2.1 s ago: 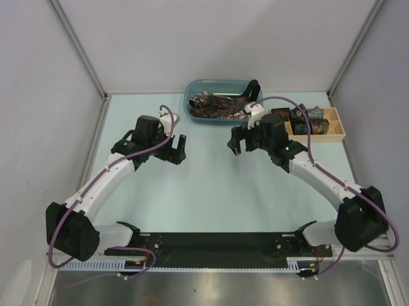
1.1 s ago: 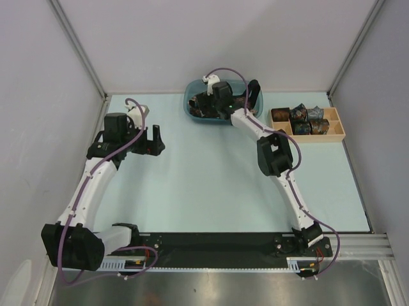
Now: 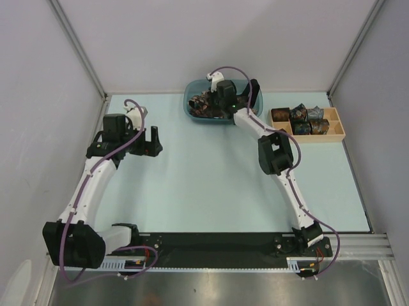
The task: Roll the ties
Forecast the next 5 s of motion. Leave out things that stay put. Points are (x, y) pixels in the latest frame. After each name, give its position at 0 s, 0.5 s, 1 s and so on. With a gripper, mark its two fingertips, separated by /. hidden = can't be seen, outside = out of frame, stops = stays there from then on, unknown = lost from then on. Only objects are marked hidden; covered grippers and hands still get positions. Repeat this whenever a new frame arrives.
dark brown patterned tie: (220, 105) (219, 89) (221, 74) (216, 103) (197, 159) (193, 163) stops
robot's left gripper: (141, 145)/(161, 148) (143, 136)/(162, 139) (145, 123)/(164, 127) (138, 123)/(157, 127) (130, 130)/(148, 135) (189, 159)/(195, 176) (203, 153)/(207, 171) (211, 149)/(215, 166) (211, 162)/(211, 165) (178, 156)/(178, 160) (188, 171)/(189, 185)
robot's right gripper: (212, 100)/(212, 100) (222, 49)/(222, 49) (237, 21)/(237, 21) (194, 74)/(194, 74) (187, 132)/(199, 122) (226, 138)/(233, 134) (226, 143)/(230, 141) (221, 145)/(225, 143) (222, 146)/(225, 145) (225, 147)/(226, 146) (228, 149)/(229, 148)

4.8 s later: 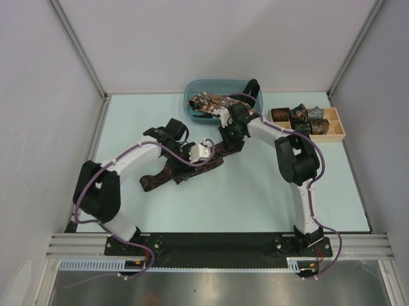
dark brown patterned tie: (194, 163) (191, 163) (189, 163) (192, 161) (197, 160) (205, 164) (207, 164) (207, 164) (207, 164) (206, 164) (203, 164)
robot's left gripper: (186, 165)/(187, 179) (179, 174)/(179, 178) (143, 163)/(143, 163) (129, 148)/(129, 148) (115, 128)/(120, 141) (131, 154)/(141, 165) (136, 162)/(151, 171) (143, 163)/(157, 170) (155, 165)/(159, 168) (115, 152)/(117, 153) (91, 156)/(100, 166)
robot's right gripper: (226, 148)/(228, 148) (231, 150)/(232, 149) (235, 152)/(235, 151) (243, 156)/(244, 155) (249, 158)/(249, 158) (255, 163)/(256, 163) (232, 157)/(235, 155) (229, 167)/(231, 166) (232, 167)/(233, 166) (237, 168)/(239, 167) (244, 169)/(245, 168)

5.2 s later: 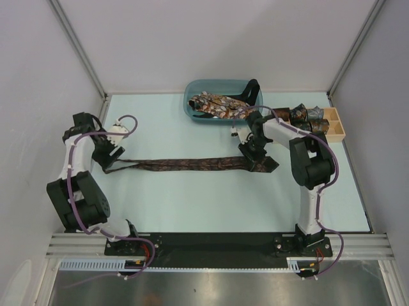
dark brown patterned tie: (201, 164) (210, 168) (213, 168) (226, 170) (256, 173) (261, 173) (261, 173) (261, 173) (260, 172) (259, 171) (257, 171)
robot's left gripper: (99, 154)/(111, 165) (134, 151)/(143, 166) (136, 142)/(146, 157) (135, 138)/(147, 153) (145, 133)/(157, 151) (150, 109)/(164, 130) (158, 145)/(166, 162) (158, 163)/(164, 174) (163, 159)/(163, 159) (160, 167)/(160, 167) (158, 161)/(158, 176)
robot's right gripper: (251, 170)/(253, 169) (267, 171)/(271, 169) (273, 167)/(279, 163) (292, 167)/(292, 167) (317, 177)/(330, 171) (272, 154)/(282, 144) (208, 164)/(214, 157) (204, 166)/(208, 162) (220, 159)/(225, 157) (224, 162)/(229, 159) (223, 166)/(228, 163)

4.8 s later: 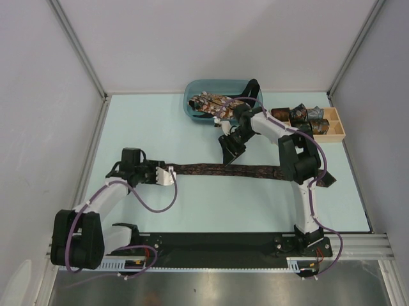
robot's left gripper: (158, 165)/(159, 174) (161, 151)/(163, 167) (167, 162)/(170, 176) (167, 174)/(167, 178) (166, 159)/(166, 161) (165, 161)/(166, 163) (166, 162)/(166, 165) (163, 163)/(164, 166) stops
robot's right gripper: (224, 165)/(229, 162) (221, 168)/(225, 165) (220, 177)/(222, 174) (223, 179)/(226, 176) (233, 176)/(237, 169) (220, 160)/(225, 154) (215, 169)/(219, 164) (224, 174)/(230, 165) (293, 160)/(299, 153) (304, 167)/(309, 161) (305, 170)/(308, 163)

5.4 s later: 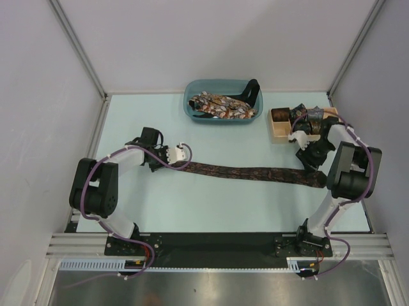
dark brown patterned tie: (253, 174) (254, 174) (254, 173) (256, 166) (258, 161) stops
robot's left gripper: (162, 164)/(163, 167) (162, 163)/(163, 167) (162, 163)/(163, 167) (168, 162)/(169, 165) (167, 158)/(169, 169) (162, 152)/(163, 158) (160, 166)/(161, 169) (159, 165)/(160, 169) (159, 163)/(161, 169) (157, 155)/(162, 169) (158, 158)/(161, 173)
robot's right gripper: (307, 173)/(311, 167) (318, 167)/(328, 160) (319, 169)/(320, 169) (327, 154)/(327, 154) (324, 158)/(333, 149) (264, 134)/(269, 128) (219, 153)/(222, 150) (214, 165)/(216, 163) (214, 166)/(216, 164) (201, 156)/(204, 154) (178, 165)/(180, 165)

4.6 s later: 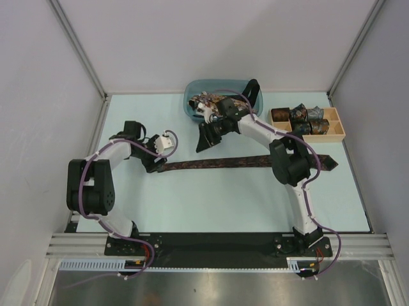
robot's left gripper: (157, 155)/(162, 169) (159, 159)/(161, 174) (159, 164)/(160, 173) (162, 160)/(163, 166) (175, 156)/(175, 161) (182, 159)/(182, 164) (188, 161)/(189, 166) (185, 158)/(186, 168) (175, 159)/(176, 167) (185, 161)/(185, 164) (188, 162)/(189, 164)
robot's right gripper: (197, 152)/(200, 151) (178, 167)/(179, 166) (179, 166)/(180, 165) (179, 166)/(180, 165) (182, 164)/(184, 164) (195, 158)/(199, 159) (191, 159)/(195, 160) (192, 164)/(194, 164) (192, 162)/(193, 162) (191, 160)/(193, 161) (196, 156)/(200, 157)

